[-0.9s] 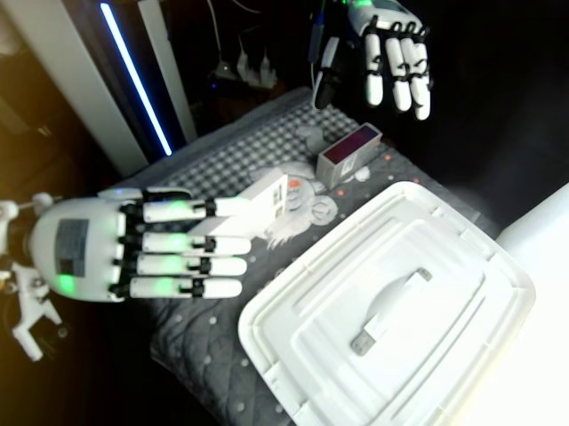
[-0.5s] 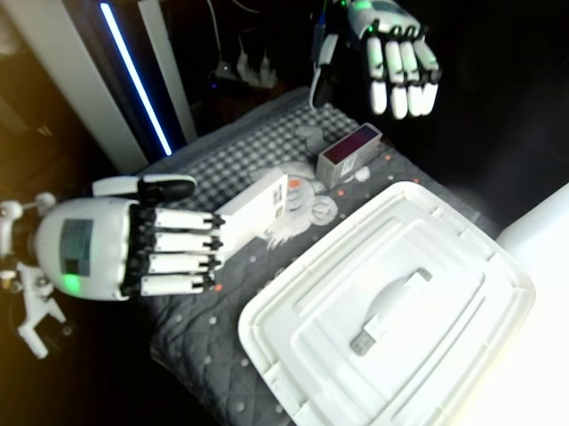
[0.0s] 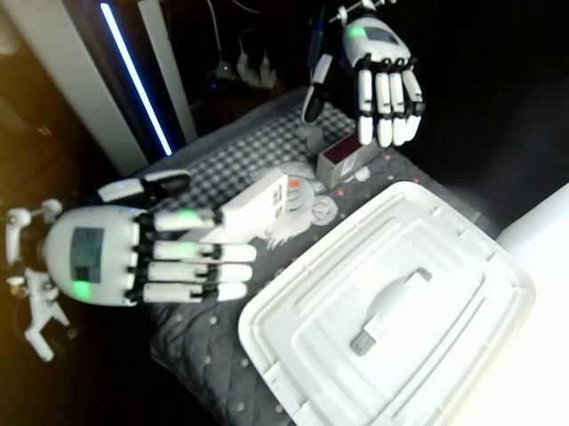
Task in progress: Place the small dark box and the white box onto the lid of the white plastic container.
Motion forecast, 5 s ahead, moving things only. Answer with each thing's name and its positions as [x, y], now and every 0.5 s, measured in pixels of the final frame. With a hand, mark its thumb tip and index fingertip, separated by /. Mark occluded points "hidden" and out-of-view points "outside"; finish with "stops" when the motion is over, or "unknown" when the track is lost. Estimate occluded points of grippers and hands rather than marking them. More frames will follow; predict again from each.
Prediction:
small dark box: [349, 156] [349, 156] [349, 156] [347, 156] [340, 151] [339, 147] [358, 162] [388, 187] [380, 223] [371, 227] [370, 226]
flat white box: [236, 221] [236, 221] [236, 221] [237, 221] [237, 220] [237, 218] [252, 222] [295, 248] [324, 307] [328, 322] [328, 323]
left robot hand: [189, 180]/[222, 218] [210, 171]/[281, 194] [212, 171]/[285, 201] [218, 186]/[268, 212] [223, 198]/[247, 222] [221, 196]/[245, 220] [240, 187]/[266, 214] [304, 199]/[333, 231] [366, 226]/[424, 237] [369, 233]/[429, 222] [359, 151]/[387, 134]
right robot hand: [307, 122]/[365, 144] [314, 125]/[371, 147] [304, 127]/[359, 157] [305, 136]/[349, 166] [313, 145]/[341, 167] [315, 137]/[344, 161] [333, 151]/[368, 178] [360, 186]/[400, 209] [380, 200]/[466, 245] [365, 196]/[468, 235] [350, 135]/[436, 141]

